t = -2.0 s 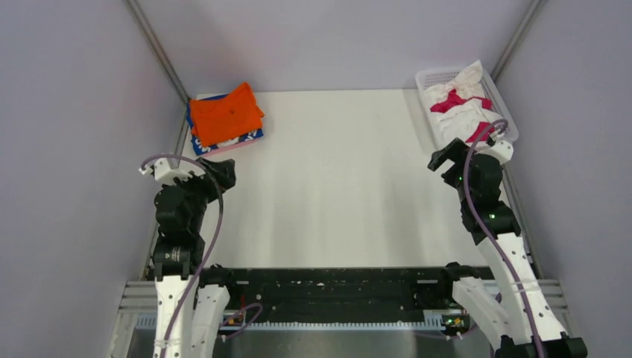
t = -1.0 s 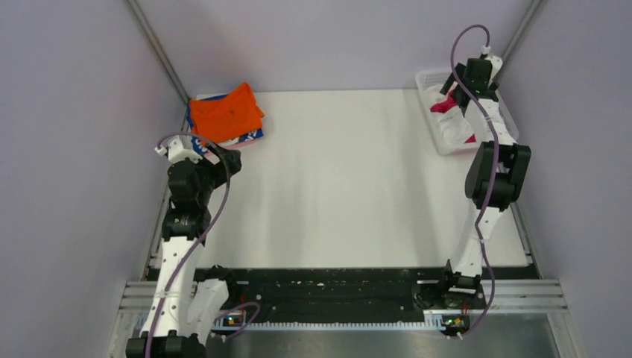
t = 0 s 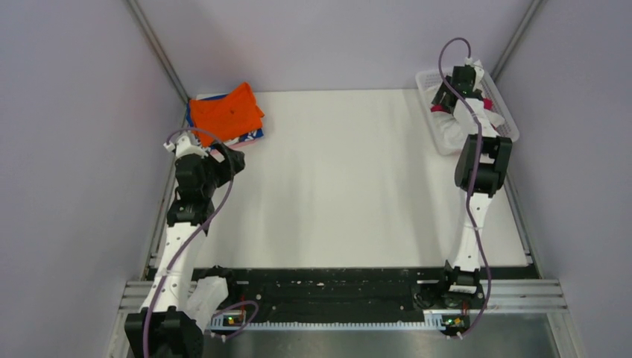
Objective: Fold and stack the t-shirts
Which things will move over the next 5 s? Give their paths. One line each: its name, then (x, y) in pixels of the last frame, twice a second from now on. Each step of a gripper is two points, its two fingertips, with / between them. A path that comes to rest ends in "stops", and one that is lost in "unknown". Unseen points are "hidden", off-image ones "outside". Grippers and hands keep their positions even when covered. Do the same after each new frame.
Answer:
white t-shirt with brushstroke print: (465, 108) (466, 108) (465, 108) (463, 107) (466, 91) (446, 74) (374, 73) (313, 128) (328, 187) (331, 199) (331, 199)
crumpled magenta t-shirt: (465, 113) (465, 115) (465, 115) (467, 114) (482, 118) (491, 118) stops
robot's left gripper: (220, 168)/(241, 153) (223, 167)/(244, 153) (225, 167)/(246, 153) (225, 167)/(246, 153) (224, 165)/(245, 151) (223, 163)/(244, 150) (224, 164)/(245, 150) (214, 177)/(236, 160) (222, 194)/(242, 175) (234, 218)/(253, 199) (275, 215)/(298, 206)
robot's right gripper: (439, 104)/(458, 112) (448, 104)/(469, 111) (448, 115)/(465, 121) (458, 116)/(459, 117) (490, 43)/(490, 43) outside (364, 2)/(364, 2) (352, 75)/(353, 75) (382, 131)/(410, 135) (376, 159)/(404, 163) (375, 146)/(402, 149)

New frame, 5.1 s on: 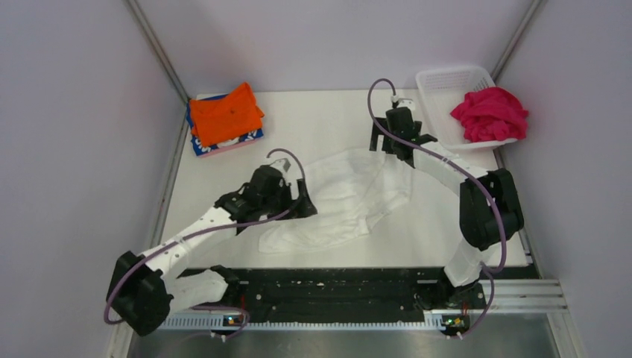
white t-shirt with brushstroke print: (331, 199) (331, 199) (331, 199) (331, 199) (330, 197) (329, 195) (327, 194) (326, 194) (324, 192) (321, 190) (325, 184)
robot's left gripper: (292, 214)/(316, 211) (304, 230)/(326, 235) (304, 236)/(319, 240) (310, 234)/(313, 235) (309, 217)/(309, 217) (287, 181)/(287, 181) (275, 172)/(275, 172) (273, 171)/(273, 171) (271, 169)/(271, 169) (264, 159)/(264, 159) (202, 114)/(202, 114)
robot's right gripper: (375, 144)/(403, 146) (388, 162)/(415, 168) (390, 160)/(417, 168) (391, 162)/(418, 169) (391, 160)/(419, 166) (378, 133)/(405, 135) (385, 142)/(408, 146) (391, 141)/(413, 147) (396, 151)/(413, 155) (402, 158)/(402, 158) (435, 82)/(435, 82)

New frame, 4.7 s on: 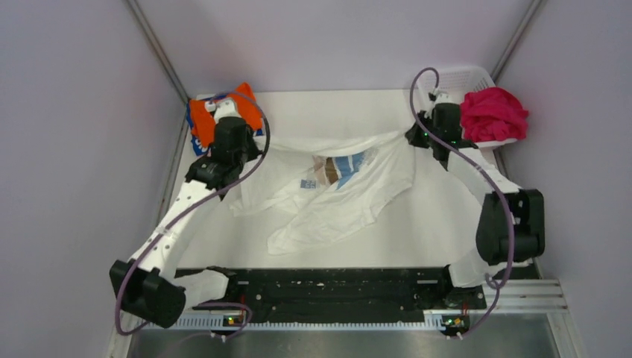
white t-shirt with brushstroke print: (322, 185) (327, 184) (332, 183) (347, 186) (356, 187) (357, 185) (354, 185) (348, 186) (347, 187) (348, 185) (350, 182)
robot's left gripper: (252, 143)/(252, 143) (161, 114)/(161, 114) (136, 123)/(136, 123) (233, 130)/(249, 123) (241, 143)/(265, 131) (265, 174)/(288, 163) (263, 186)/(285, 174) (240, 200)/(262, 186) (248, 172)/(270, 158) (260, 161)/(280, 148) (260, 150)/(280, 137)
robot's right gripper: (407, 135)/(408, 135) (456, 76)/(457, 76) (495, 78)/(496, 77) (411, 100)/(415, 100) (379, 123)/(405, 118) (383, 148)/(410, 150) (375, 170)/(400, 173) (356, 171)/(380, 171) (373, 156)/(399, 160) (381, 151)/(405, 156) (383, 136)/(407, 141)

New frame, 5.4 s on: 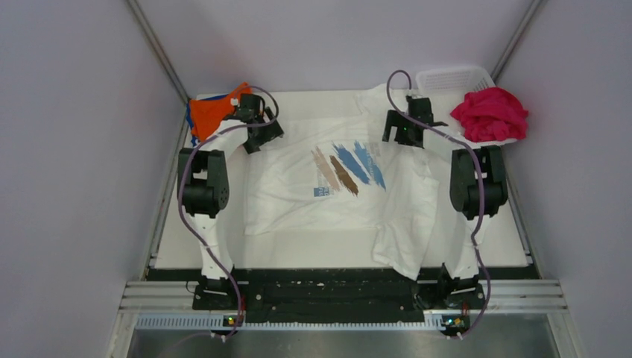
white t-shirt with brushstroke print: (351, 179) (351, 179) (351, 179) (351, 179) (351, 179) (351, 179) (350, 179) (346, 176) (344, 168) (343, 161) (343, 158)
robot's left gripper: (260, 149)/(281, 136) (235, 201)/(258, 184) (236, 243)/(251, 228) (251, 229)/(251, 229) (248, 225)/(248, 225) (247, 225)/(247, 225) (243, 228)/(243, 228) (241, 235)/(241, 235) (246, 207)/(246, 207) (245, 184)/(245, 184) (240, 179)/(252, 165)
robot's right gripper: (382, 138)/(407, 142) (391, 159)/(417, 165) (395, 159)/(419, 168) (395, 160)/(420, 170) (382, 200)/(409, 205) (386, 264)/(406, 264) (400, 270)/(401, 270) (405, 266)/(406, 266) (403, 211)/(403, 211) (403, 177)/(404, 177) (391, 152)/(399, 150)

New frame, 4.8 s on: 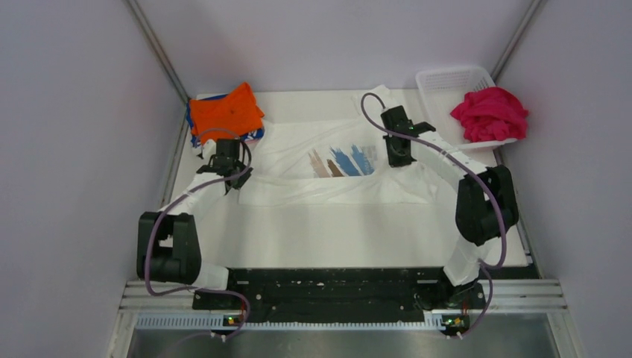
white t-shirt with brushstroke print: (343, 158) (343, 158) (343, 158) (343, 158) (343, 158) (342, 171) (341, 185) (340, 198) stops
robot's left gripper: (246, 176)/(246, 176) (233, 173)/(250, 153) (243, 180)/(261, 161) (242, 183)/(260, 164) (259, 184)/(277, 166) (256, 195)/(274, 177) (251, 229)/(267, 209) (243, 233)/(261, 212) (245, 220)/(263, 200) (233, 203)/(252, 182) (237, 165)/(254, 152)
robot's right gripper: (399, 165)/(400, 165) (380, 143)/(407, 137) (364, 167)/(389, 166) (343, 140)/(368, 139) (367, 165)/(393, 167) (376, 183)/(401, 190) (377, 213)/(403, 220) (381, 211)/(408, 217) (378, 201)/(405, 206) (379, 186)/(407, 192) (378, 173)/(405, 179)

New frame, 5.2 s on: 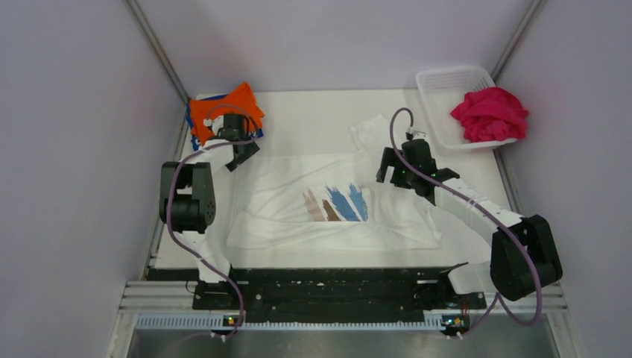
white t-shirt with brushstroke print: (338, 195) (338, 195) (338, 195) (338, 195) (338, 195) (338, 195) (338, 195) (339, 195) (339, 196) (337, 203) (335, 210)
robot's left gripper: (236, 165)/(252, 152) (235, 159)/(246, 149) (240, 159)/(248, 154) (247, 163)/(247, 163) (243, 160)/(243, 160) (243, 160)/(243, 160) (244, 162)/(244, 162) (244, 162)/(244, 162) (244, 162)/(244, 162) (243, 167)/(243, 167) (239, 175)/(239, 175)
robot's right gripper: (379, 174)/(406, 179) (381, 174)/(408, 179) (383, 173)/(410, 178) (383, 173)/(410, 178) (379, 154)/(406, 159) (365, 116)/(388, 118) (363, 122)/(382, 122) (370, 122)/(378, 122) (378, 127)/(378, 127) (391, 135)/(392, 136) (398, 155)/(399, 155)

